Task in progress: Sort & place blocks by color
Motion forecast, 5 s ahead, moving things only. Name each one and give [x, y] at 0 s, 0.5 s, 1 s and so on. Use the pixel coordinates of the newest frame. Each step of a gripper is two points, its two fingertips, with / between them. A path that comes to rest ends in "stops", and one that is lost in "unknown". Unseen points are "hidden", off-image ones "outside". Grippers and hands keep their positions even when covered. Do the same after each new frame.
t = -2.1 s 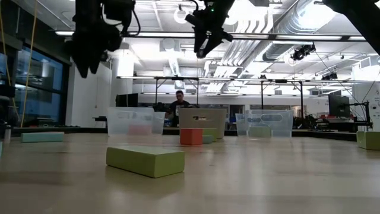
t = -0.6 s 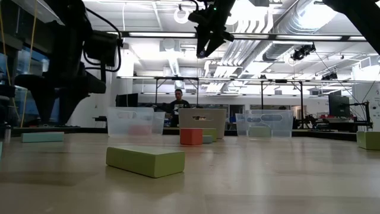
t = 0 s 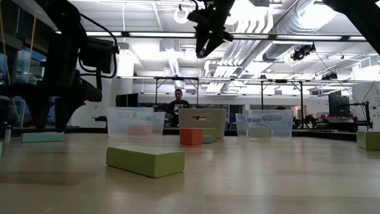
flat red block: hidden hidden hidden [54, 135] [64, 126] [101, 98] [128, 80] [134, 91] [136, 107] [138, 122] [138, 128]
robot's left gripper: [41, 132]/[57, 133] [40, 134]/[55, 136] [43, 138]/[57, 140] [48, 138]/[54, 139] [62, 130]/[66, 130] [105, 99]/[109, 97] [131, 79]/[134, 77] [142, 91]/[144, 90] [139, 114]/[141, 114] [144, 119]/[145, 119] [142, 123]/[143, 123]

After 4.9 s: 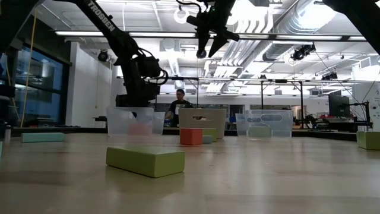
robot's left gripper: [142, 123]/[143, 123] [140, 127]/[141, 127] [140, 126]/[142, 127] [138, 126]/[141, 127] [142, 100]/[145, 99] [140, 78]/[143, 75] [141, 74]/[143, 71] stops
robot's right gripper: [200, 55]/[209, 57] [199, 55]/[208, 57] [199, 54]/[208, 57] [199, 54]/[208, 57] [204, 54]/[213, 57] [214, 45]/[222, 50] [230, 51]/[239, 57] [273, 65]/[280, 68] [333, 37]/[341, 44] outside outside

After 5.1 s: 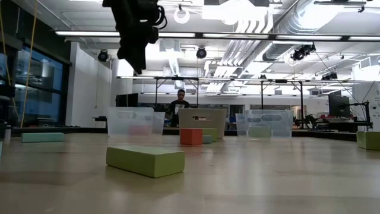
green block: hidden hidden hidden hidden hidden hidden hidden hidden hidden [344, 60] [303, 58]
robot's left gripper: [140, 73]/[143, 69] [142, 71]/[145, 67] [127, 68]/[129, 63] [126, 62]/[126, 55] [126, 61]/[125, 55] [126, 61]/[125, 55] [127, 61]/[125, 55] [127, 61]/[125, 55] [127, 61]/[125, 55] [131, 61]/[129, 54] [134, 61]/[131, 54]
robot's right gripper: outside outside outside outside outside outside outside outside outside outside [288, 62]/[297, 63]

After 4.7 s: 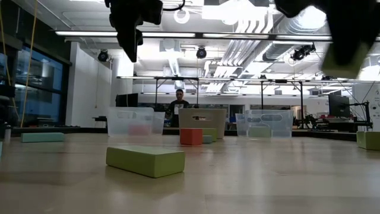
green block: [344, 60] [275, 57] [261, 69] [249, 82] [253, 98] [256, 114] [259, 125] [259, 130] stops
robot's right gripper: [341, 66]/[348, 70] [272, 62]/[279, 63] [254, 75]/[258, 74] [247, 83]/[250, 83] [246, 98]/[250, 98] [253, 117]/[256, 117] [257, 128]/[261, 128] [260, 130]/[265, 129] stops

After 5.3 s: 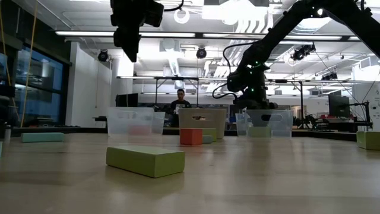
robot's left gripper: [134, 61]/[135, 53] [130, 63]/[132, 57] [112, 68]/[114, 63] [157, 59]/[153, 54] [190, 51]/[185, 49] [196, 89]/[195, 86] [198, 90]/[203, 81] [193, 98]/[203, 89] [188, 106]/[199, 99] [186, 111]/[198, 106] [185, 122]/[197, 118]
robot's right gripper: [258, 132]/[263, 131] [258, 125]/[264, 124] [251, 100]/[258, 101] [247, 76]/[253, 79] [245, 67]/[254, 71] stops

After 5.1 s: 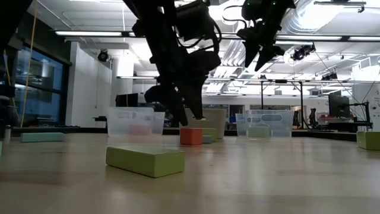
red cube: [191, 137] [191, 136] [188, 135] [178, 121] [167, 86] [147, 85] [137, 102] [136, 116] [137, 128] stops
robot's left gripper: [187, 123]/[199, 119] [184, 138]/[196, 135] [187, 136]/[192, 135] [180, 121]/[184, 120] [166, 85]/[169, 84] [144, 81]/[147, 81] [136, 101]/[139, 101] [138, 118]/[141, 118] [141, 121]/[144, 121] stops
robot's right gripper: [247, 68]/[255, 72] [246, 68]/[255, 72] [246, 68]/[255, 72] [246, 68]/[255, 72] [246, 68]/[255, 72] [243, 66]/[252, 70] [238, 61]/[247, 67] [234, 58]/[244, 63] [233, 57]/[244, 63] [232, 56]/[243, 62] [231, 54]/[242, 61]

